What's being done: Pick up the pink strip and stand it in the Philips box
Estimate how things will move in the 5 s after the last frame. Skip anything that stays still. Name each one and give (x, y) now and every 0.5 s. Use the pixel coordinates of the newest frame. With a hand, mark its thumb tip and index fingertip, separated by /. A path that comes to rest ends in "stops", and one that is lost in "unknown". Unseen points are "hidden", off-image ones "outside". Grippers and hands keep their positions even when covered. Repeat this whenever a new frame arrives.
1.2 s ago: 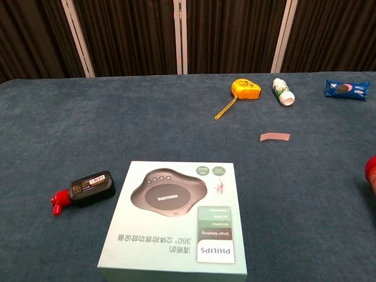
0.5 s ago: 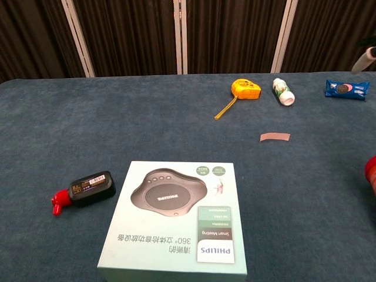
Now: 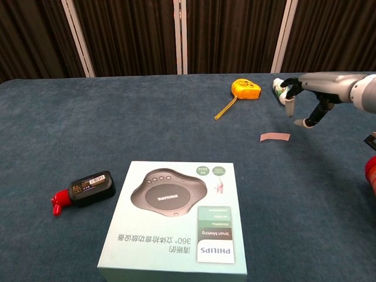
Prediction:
pink strip: (275, 136) (275, 136) (275, 137) (269, 130) (243, 126) (215, 151) (202, 175) (196, 178) stops
left robot hand: outside outside outside outside outside outside outside outside (18, 79)/(39, 71) (110, 107)/(149, 130) (169, 141)/(197, 174)
right robot hand: (295, 122)/(290, 116) (283, 134)/(280, 128) (281, 136)/(281, 132) (274, 128)/(274, 126) (250, 122)/(249, 120) (223, 143)/(221, 140) (216, 165)/(190, 142) (248, 140)/(191, 83) (309, 85)/(260, 19) outside outside

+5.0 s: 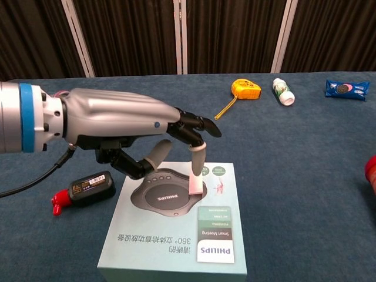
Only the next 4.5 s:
left robot hand: (169, 141)/(197, 174) (177, 157)/(204, 187) (171, 164)/(197, 194) (167, 165)/(194, 195) (163, 163)/(189, 193) (159, 165)/(183, 196) (158, 159)/(183, 190) (162, 160)/(186, 191) (165, 167)/(188, 199) (145, 103)/(181, 127)

